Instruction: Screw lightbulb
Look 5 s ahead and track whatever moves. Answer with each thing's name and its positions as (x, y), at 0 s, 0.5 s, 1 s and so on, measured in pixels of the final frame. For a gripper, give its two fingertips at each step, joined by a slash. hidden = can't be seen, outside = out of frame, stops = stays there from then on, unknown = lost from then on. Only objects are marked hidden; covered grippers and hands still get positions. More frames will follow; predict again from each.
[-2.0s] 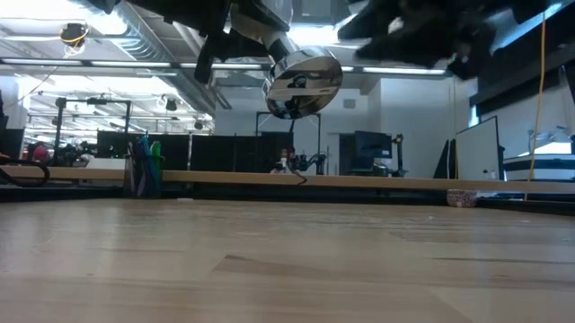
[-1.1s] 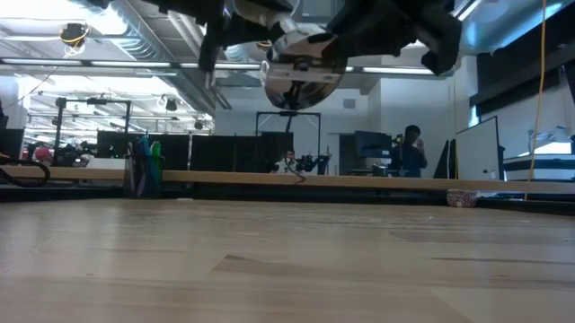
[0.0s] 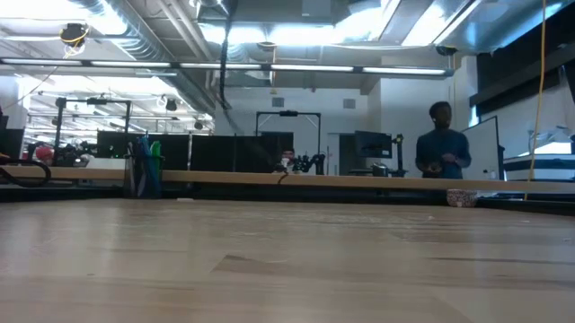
white lightbulb: hidden (262, 11) (259, 47) (269, 19) (266, 10) (272, 5) (279, 27) (281, 31) (282, 15) (281, 7) (279, 9)
chrome lamp socket with round base: hidden (296, 73) (276, 121) (286, 90) (290, 70) (283, 65) (265, 96) (270, 95) (281, 74) (284, 66) (281, 67)
robot's left gripper: outside (278, 58)/(286, 41) (270, 81)/(280, 68) (282, 48)/(289, 30) (284, 39)/(291, 19) (282, 49)/(290, 31) (279, 64)/(287, 48) (280, 64)/(289, 47) (285, 49)/(293, 30) (287, 41)/(294, 22) (283, 57)/(291, 40)
robot's right gripper: outside (312, 46)/(308, 41) (293, 45)/(284, 30) (366, 83)/(343, 70) (332, 78)/(323, 68) (320, 57)/(317, 53) (280, 15)/(279, 14) (319, 37)/(318, 37) (333, 83)/(327, 74) (315, 90)/(312, 80) (315, 84)/(314, 80)

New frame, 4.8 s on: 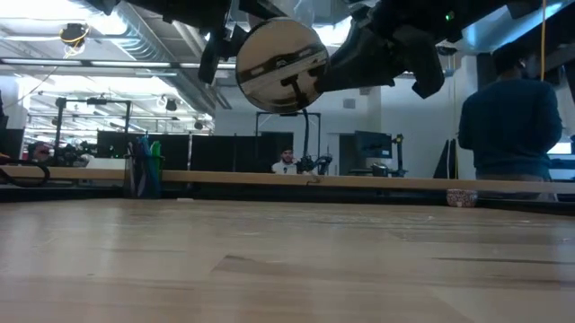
white lightbulb: (280, 6) (277, 14) (275, 25) (277, 41) (279, 50) (295, 56) (292, 77) (280, 80) (281, 82) (288, 84) (294, 86)
chrome lamp socket with round base: (283, 66) (278, 69) (269, 74) (254, 84) (248, 102) (242, 138) (250, 172) (254, 182) (263, 185) (272, 186) (282, 188)
robot's left gripper: (286, 45)/(293, 27) (279, 65)/(288, 49) (277, 72)/(286, 57) (274, 80)/(283, 65) (276, 77)/(285, 62) (278, 78)/(286, 67) (293, 130)/(306, 120) (274, 113)/(286, 95) (270, 118)/(283, 100) (266, 122)/(280, 103) (297, 129)/(316, 115)
robot's right gripper: (315, 84)/(314, 80) (309, 68)/(307, 64) (298, 45)/(296, 42) (261, 53)/(261, 49) (278, 79)/(277, 70) (352, 88)/(348, 85) (363, 112)/(361, 113) (364, 113)/(361, 113) (364, 113)/(361, 113) (364, 112)/(360, 113) (334, 128)/(332, 131)

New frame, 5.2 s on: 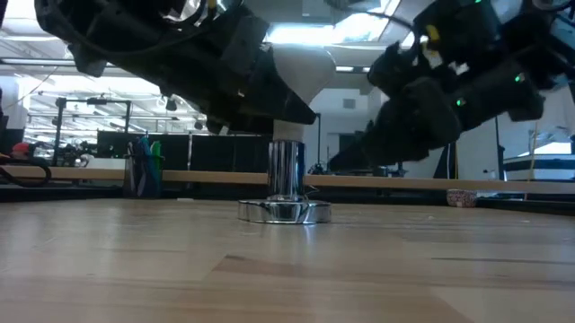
white lightbulb: (296, 87) (298, 87) (299, 87) (295, 35) hidden hidden hidden (289, 4) (287, 7) hidden hidden
chrome lamp socket with round base: (286, 188) (287, 188) (288, 187) (296, 126) (306, 57) (309, 28) (304, 48) (301, 79) (304, 73) (305, 46) (302, 46)
robot's left gripper: (298, 130)/(316, 117) (297, 133)/(315, 121) (301, 129)/(317, 117) (309, 87)/(318, 75) outside outside outside (305, 28)/(312, 11) (308, 13)/outside outside outside
robot's right gripper: (329, 161)/(328, 164) (304, 189)/(304, 188) (304, 193)/(304, 191) (337, 138)/(330, 144) (348, 5)/(337, 27) outside/(296, 7) outside/(280, 4) (285, 59)/(293, 70) (305, 2)/(298, 36) outside (289, 29)/(293, 44)

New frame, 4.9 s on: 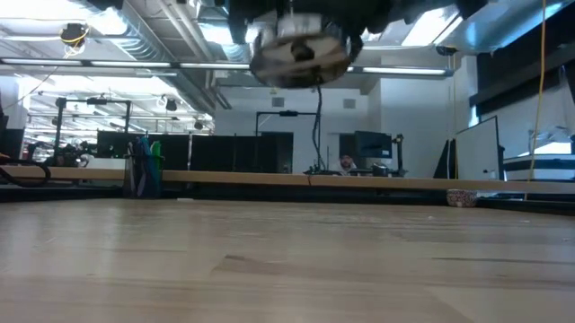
chrome lamp socket with round base: (301, 42) (306, 62) (310, 0) (309, 7) (316, 61) (329, 18) (340, 0) (342, 13) (344, 26) (349, 20) (350, 20)
robot's left gripper: outside (302, 11)/outside outside outside (307, 8)/outside outside outside outside (313, 17)/(325, 2) outside outside
robot's right gripper: (292, 10)/(289, 30) (289, 22)/(297, 37) outside outside (296, 39)/(305, 46) outside/(324, 7) outside (314, 45)/(318, 54) (309, 50)/(317, 58) outside/(335, 19) outside

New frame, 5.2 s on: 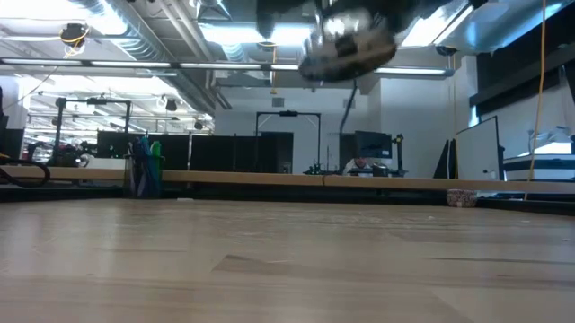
white lightbulb: hidden (317, 4) hidden hidden hidden hidden hidden hidden (346, 45) (341, 71) (341, 78)
chrome lamp socket with round base: (345, 39) (342, 62) (341, 18) (350, 13) (343, 29) (323, 41) (306, 52) (294, 68) (341, 156) (340, 184) (338, 189)
robot's left gripper: outside (324, 15)/outside outside outside outside (316, 5)/outside (313, 17)/(325, 3) (338, 18)/(350, 3) (346, 92)/(362, 77) (328, 127)/(346, 113) (265, 104)/(277, 78)
robot's right gripper: (321, 20)/(314, 41) (316, 60)/(324, 64) outside/(339, 7) outside (326, 4)/(331, 13) (318, 18)/(328, 18) outside (377, 14)/(369, 26) (376, 38)/(371, 54) (377, 58)/(372, 70) (413, 67)/(397, 81)

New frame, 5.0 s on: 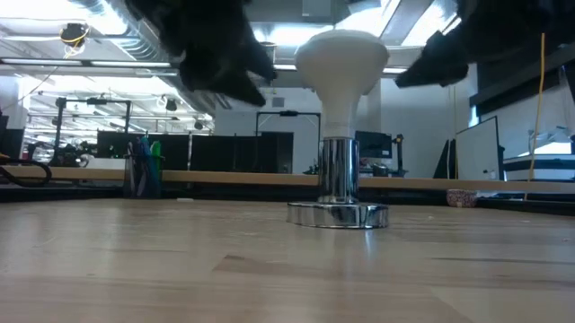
white lightbulb: (341, 78) (343, 78) (343, 78) (344, 79) (350, 81) (353, 81) (354, 80) (357, 79) (352, 83) (351, 90) (333, 76)
chrome lamp socket with round base: (338, 189) (338, 189) (338, 189) (339, 189) (346, 190) (349, 190) (350, 190) (354, 191) (356, 188) (358, 180) (341, 174)
robot's left gripper: (265, 104)/(277, 78) (274, 82)/(287, 50) (286, 127)/(307, 104) (296, 176)/(321, 166) (299, 211)/(323, 212) (305, 209)/(329, 210) (306, 209)/(329, 210) (311, 206)/(335, 206) (310, 206)/(337, 202) (303, 209)/(332, 204) (285, 176)/(307, 173)
robot's right gripper: (413, 67)/(397, 81) (432, 105)/(410, 120) (419, 98)/(404, 115) (414, 100)/(402, 114) (416, 105)/(402, 114) (403, 114)/(395, 128) (390, 100)/(369, 115) (355, 112)/(336, 124) (332, 126)/(331, 133) (341, 125)/(352, 126) (324, 128)/(334, 131)

